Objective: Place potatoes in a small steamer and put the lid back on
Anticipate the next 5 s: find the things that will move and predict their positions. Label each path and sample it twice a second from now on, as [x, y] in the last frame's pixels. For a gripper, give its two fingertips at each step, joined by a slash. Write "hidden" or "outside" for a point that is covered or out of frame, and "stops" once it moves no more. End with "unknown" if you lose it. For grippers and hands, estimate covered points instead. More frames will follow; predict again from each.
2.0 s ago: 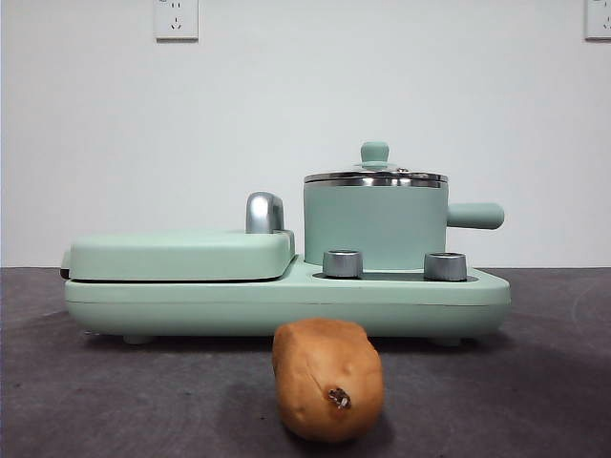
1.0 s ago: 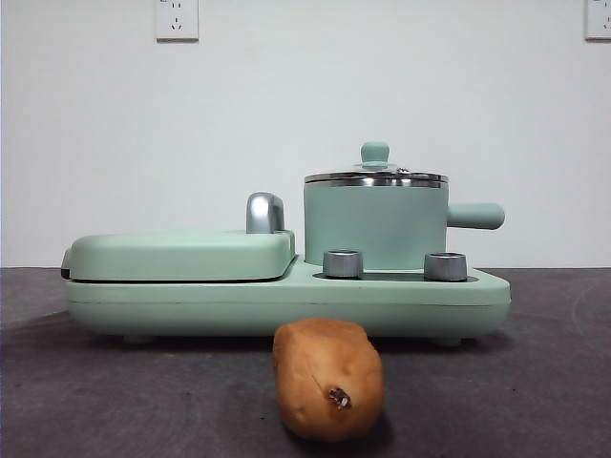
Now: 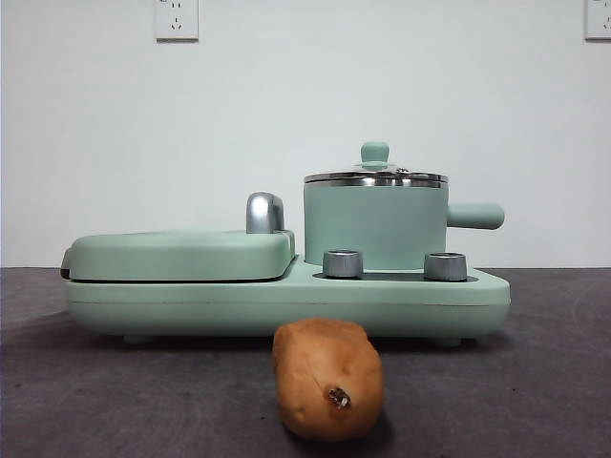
glass lid with green knob: [376, 168] [376, 168] [376, 168] [376, 168] [376, 168] [376, 168] [376, 168] [376, 168] [377, 167] [377, 115] [339, 59]
left gripper: outside [207, 22]/[263, 0] [274, 70]/[330, 40] [333, 116]/[388, 98] [348, 143]/[401, 132] [354, 144]/[404, 134] [359, 163]/[410, 159] [366, 161]/[401, 160] [369, 162]/[396, 159] [364, 102]/[399, 98] [327, 38]/[363, 31]

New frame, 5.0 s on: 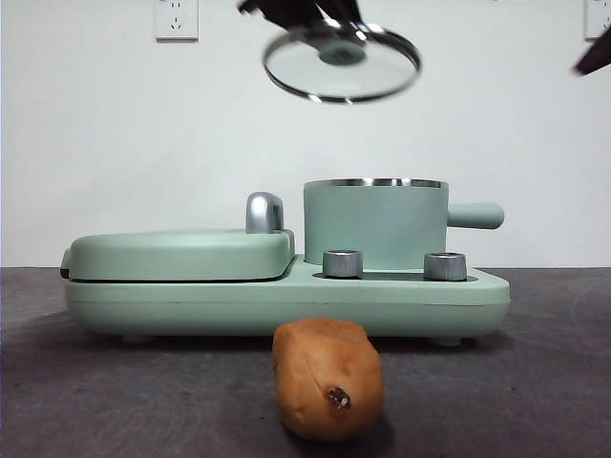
orange-brown potato: [328, 380] [328, 380] [328, 380] [304, 290] [374, 108] hidden hidden hidden hidden hidden hidden
glass lid with green knob: [342, 61] [272, 21] [245, 1] [213, 2] [209, 3] [212, 2] [239, 18] [340, 79] [380, 138] [386, 165] [375, 166]
left gripper: [327, 38]/[363, 31] outside outside outside outside outside outside [326, 60]/[363, 53] [370, 127]/[399, 121] [377, 158]/[404, 154] [365, 161]/[393, 159]
right gripper: [496, 0]/[575, 73] [330, 136]/[432, 196] [258, 330]/[389, 354] [260, 293]/[350, 278] [350, 122]/[405, 120] [357, 196]/[388, 194] [400, 32]/[460, 55] outside outside outside outside

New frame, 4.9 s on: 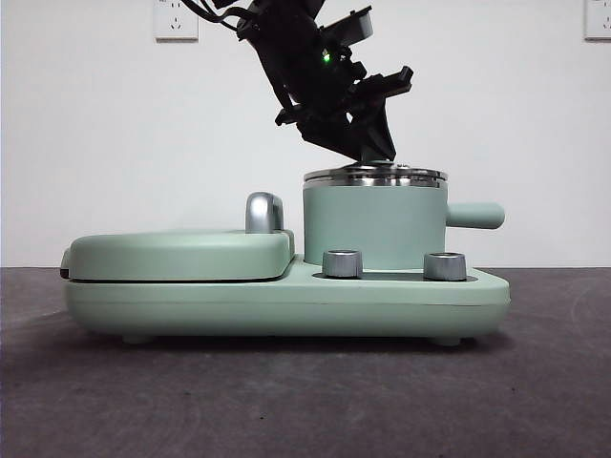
left gripper: [365, 161]/[393, 159] [364, 161]/[394, 159] [347, 168]/[409, 158] outside outside outside outside outside outside outside outside

